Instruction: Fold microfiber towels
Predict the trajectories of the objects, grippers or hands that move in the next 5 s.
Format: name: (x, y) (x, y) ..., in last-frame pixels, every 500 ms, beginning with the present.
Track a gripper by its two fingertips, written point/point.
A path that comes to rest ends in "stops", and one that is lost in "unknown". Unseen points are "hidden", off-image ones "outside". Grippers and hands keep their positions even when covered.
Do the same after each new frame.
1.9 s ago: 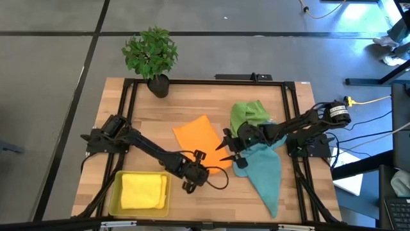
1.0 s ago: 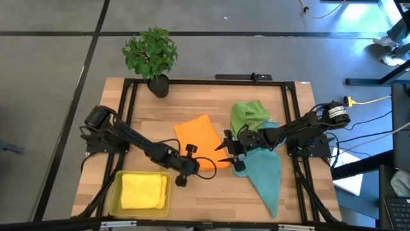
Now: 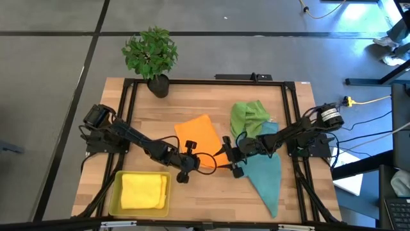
orange microfiber towel: (202, 143) (201, 142) (201, 142) (200, 142) (198, 141) (197, 141) (195, 141) (193, 144) (191, 143) (191, 139) (193, 138)
robot's left gripper: (200, 163)/(200, 163) (200, 158)/(200, 158) (200, 157)/(200, 157) (195, 157)/(195, 157) (190, 158)/(190, 158) (190, 157)/(190, 157) (182, 154)/(182, 154) (174, 156)/(174, 156) (175, 146)/(175, 146) (178, 128)/(178, 128) (179, 126)/(179, 126)
robot's right gripper: (216, 167)/(213, 157) (216, 170)/(215, 160) (213, 171)/(213, 161) (215, 172)/(215, 162) (216, 171)/(216, 160) (217, 166)/(217, 165) (207, 162)/(207, 162) (204, 165)/(204, 164) (204, 152)/(204, 152) (209, 134)/(209, 134) (210, 136)/(210, 136)

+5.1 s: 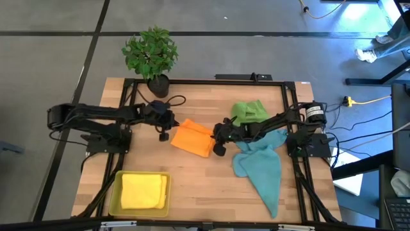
robot's left gripper: (179, 124)/(179, 125) (179, 120)/(179, 124) (181, 119)/(181, 123) (170, 124)/(170, 129) (168, 133)/(167, 137) (168, 134)/(167, 138) (169, 135)/(167, 140) (168, 135)/(167, 139) (170, 140)/(169, 144) (177, 141)/(176, 145) (184, 145)/(184, 149)
robot's right gripper: (211, 137)/(211, 137) (213, 135)/(213, 134) (215, 132)/(217, 127) (208, 131)/(209, 125) (202, 135)/(203, 130) (202, 137)/(203, 132) (202, 135)/(202, 130) (206, 149)/(205, 144) (209, 168)/(207, 161) (206, 163)/(206, 150) (208, 157)/(209, 146)

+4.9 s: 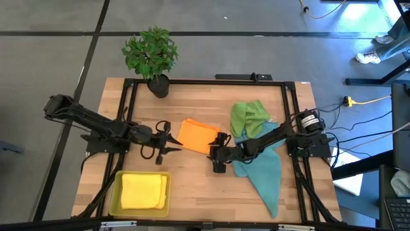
orange microfiber towel: (198, 137) (198, 136) (198, 136) (198, 133) (196, 133) (195, 134) (192, 136) (187, 139) (182, 142) (175, 148) (163, 163)
robot's left gripper: (183, 145)/(183, 149) (187, 154)/(185, 160) (189, 158)/(186, 165) (192, 148)/(191, 155) (191, 140)/(190, 150) (184, 136)/(183, 147) (177, 137)/(176, 147) (176, 141)/(176, 144) (173, 141)/(173, 141) (162, 144)/(162, 144) (146, 158)/(146, 158)
robot's right gripper: (207, 157)/(208, 145) (207, 154)/(209, 143) (209, 151)/(210, 143) (208, 147)/(208, 146) (204, 147)/(204, 147) (202, 146)/(202, 146) (202, 146)/(202, 146) (202, 146)/(203, 145) (201, 144)/(201, 144) (188, 148)/(188, 147) (182, 154)/(182, 154)

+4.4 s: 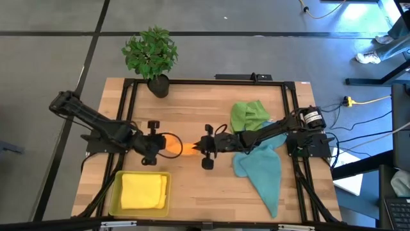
orange microfiber towel: (177, 145) (166, 160) (154, 175) (142, 190) (139, 205) (136, 219) (138, 213) (141, 204) (144, 195) (145, 191) (145, 191)
robot's left gripper: (165, 143)/(165, 143) (150, 154)/(150, 154) (136, 170)/(136, 170) (118, 193)/(118, 193) (112, 214)/(112, 214) (110, 229)/(110, 229) (106, 225)/(106, 225) (112, 197)/(112, 197) (118, 187)/(118, 187) (115, 179)/(115, 183) (137, 184)/(137, 189)
robot's right gripper: (190, 147)/(190, 147) (182, 153)/(182, 153) (179, 162)/(179, 162) (166, 185)/(165, 185) (161, 206)/(161, 205) (161, 215)/(160, 214) (158, 217)/(158, 217) (156, 199)/(156, 199) (160, 185)/(160, 185) (162, 181)/(163, 176) (155, 186)/(156, 174)

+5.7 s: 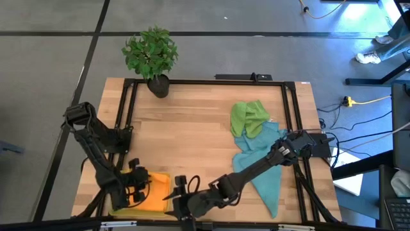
robot's left gripper: (151, 177)/(151, 181) (151, 188)/(151, 192) (151, 177)/(151, 182) (160, 173)/(160, 173) (164, 173)/(164, 174) (164, 173)/(164, 173) (171, 160)/(171, 160) (175, 142)/(175, 142) (176, 137)/(176, 137) (173, 150)/(173, 152) (171, 153)/(170, 156)
robot's right gripper: (165, 212)/(163, 200) (165, 213)/(163, 206) (165, 217)/(163, 212) (176, 195)/(174, 190) (209, 170)/(208, 166) (208, 163)/(207, 158) (203, 146)/(203, 142) (208, 125)/(210, 122) (218, 128)/(221, 125) (228, 123)/(231, 120) (237, 121)/(242, 116)

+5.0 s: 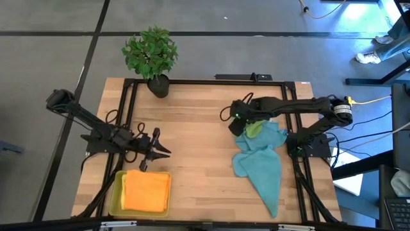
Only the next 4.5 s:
robot's right gripper: (237, 121)/(242, 116) (240, 108)/(245, 105) (236, 108)/(240, 104) (243, 112)/(247, 109) (242, 112)/(246, 110) (238, 116)/(241, 115) (224, 112)/(225, 111) (223, 132)/(223, 130) (245, 128)/(248, 126) (241, 128)/(244, 126)

